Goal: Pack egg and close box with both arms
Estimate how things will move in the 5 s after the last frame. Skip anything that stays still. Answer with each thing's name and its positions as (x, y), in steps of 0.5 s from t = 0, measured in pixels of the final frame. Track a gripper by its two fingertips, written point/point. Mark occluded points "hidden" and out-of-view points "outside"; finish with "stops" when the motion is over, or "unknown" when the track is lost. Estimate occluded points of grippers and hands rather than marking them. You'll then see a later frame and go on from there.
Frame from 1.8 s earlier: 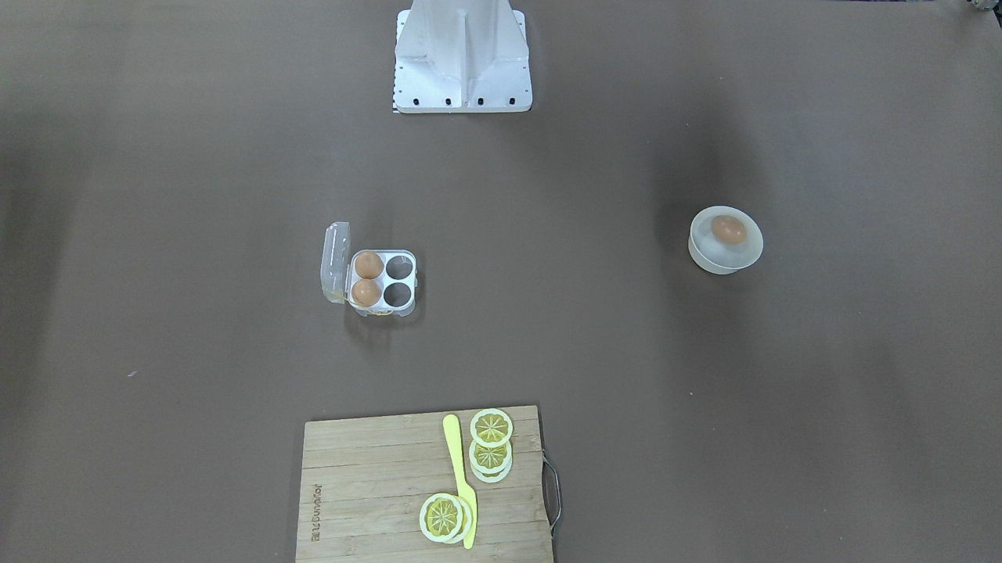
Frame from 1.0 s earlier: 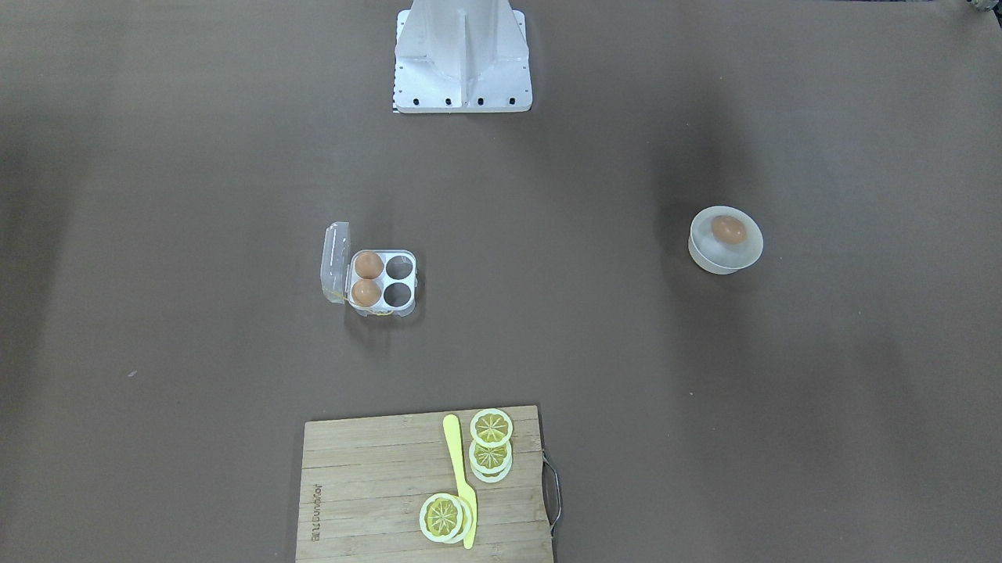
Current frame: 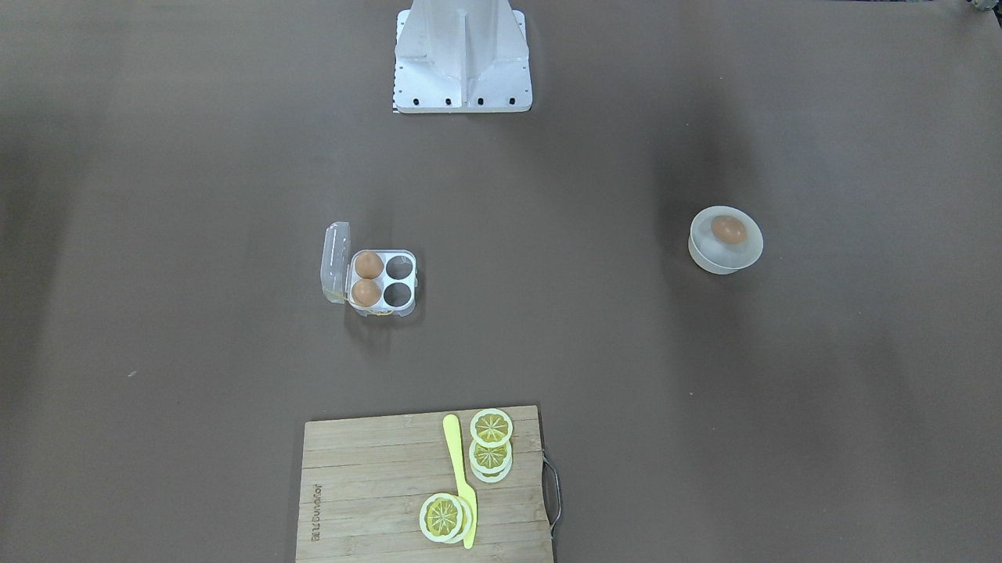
robot's left gripper: outside outside outside (959, 169)/(914, 178) (835, 189)/(794, 208) (765, 211)/(732, 231) (741, 215)/(712, 234) (744, 222)/(716, 240) (743, 228)/(718, 244) (742, 227)/(714, 244) (739, 224)/(710, 242)

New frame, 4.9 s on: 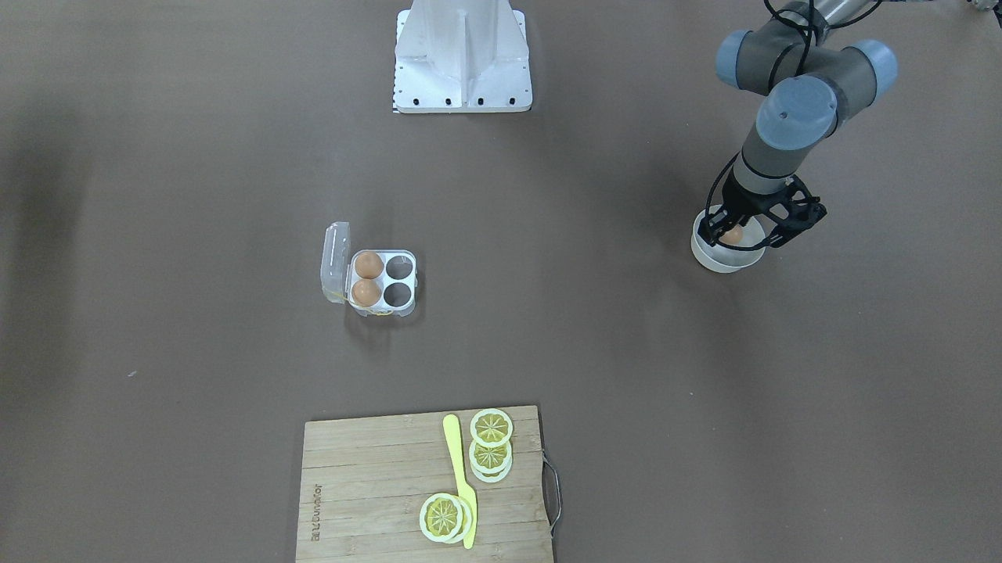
brown egg: (730, 233) (722, 230) (712, 227) (639, 236) (566, 246) (503, 263) (455, 273) (424, 263) (410, 260) (396, 257) (396, 262)
robot's left gripper: (740, 223)/(710, 243) (733, 226)/(712, 240) (719, 220)/(699, 232) (692, 226)/(670, 238) (603, 229)/(575, 231) (512, 275)/(484, 263) (470, 280)/(444, 263) (431, 269)/(407, 254) (419, 261)/(395, 247) (408, 263)/(384, 249) (405, 264)/(382, 250)

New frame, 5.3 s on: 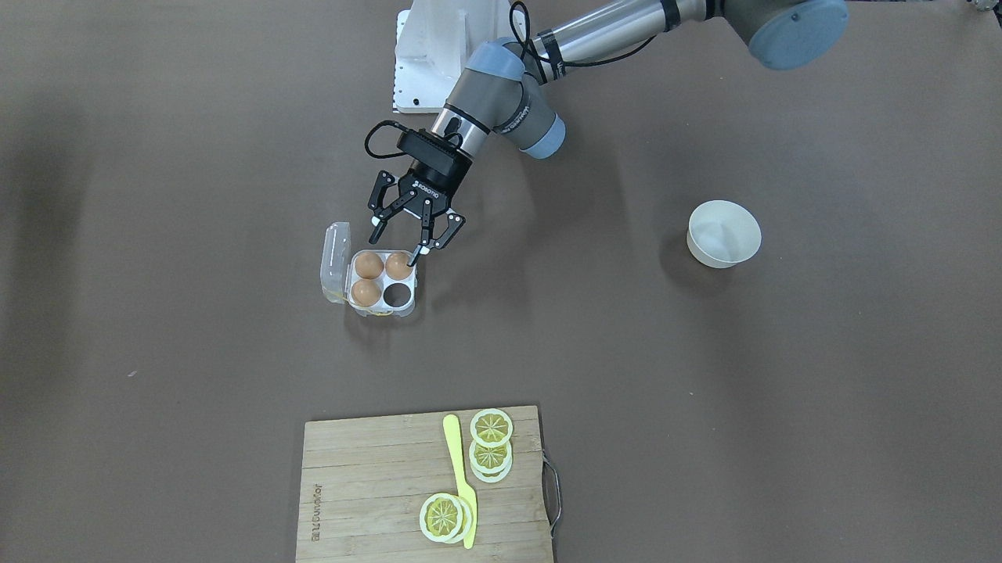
robot's left gripper: (403, 263)/(377, 247) (409, 257)/(362, 226) (422, 248)/(374, 217) (551, 245)/(531, 239) (760, 218)/(760, 218) (864, 199)/(864, 199) (935, 188)/(899, 184) (963, 183)/(903, 176) (964, 183)/(904, 177) (971, 182)/(910, 177) (972, 183)/(912, 177)
robot's right gripper: outside outside outside outside outside (144, 267)/(83, 277) (250, 259)/(195, 267) (283, 257)/(259, 260) (298, 254)/(298, 254) (332, 249)/(332, 249) (371, 250)/(371, 250)

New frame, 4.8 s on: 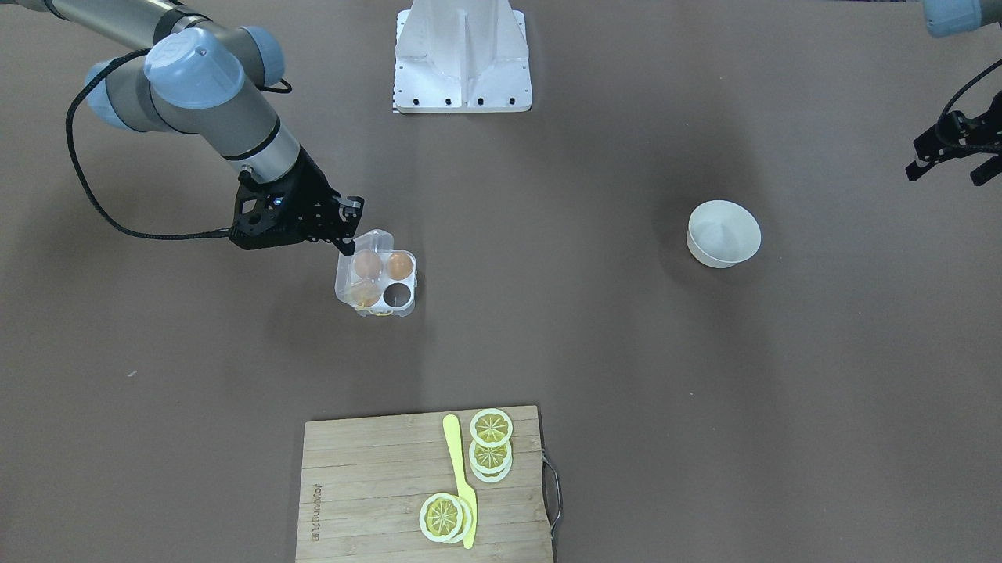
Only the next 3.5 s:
robot's left gripper: (972, 182)/(911, 176) (973, 183)/(912, 177) (983, 181)/(922, 177) outside/(941, 177) outside/(979, 168) outside outside outside
robot's right gripper: (352, 249)/(352, 249) (365, 252)/(365, 252) (214, 269)/(182, 272) (48, 263)/outside outside outside outside outside

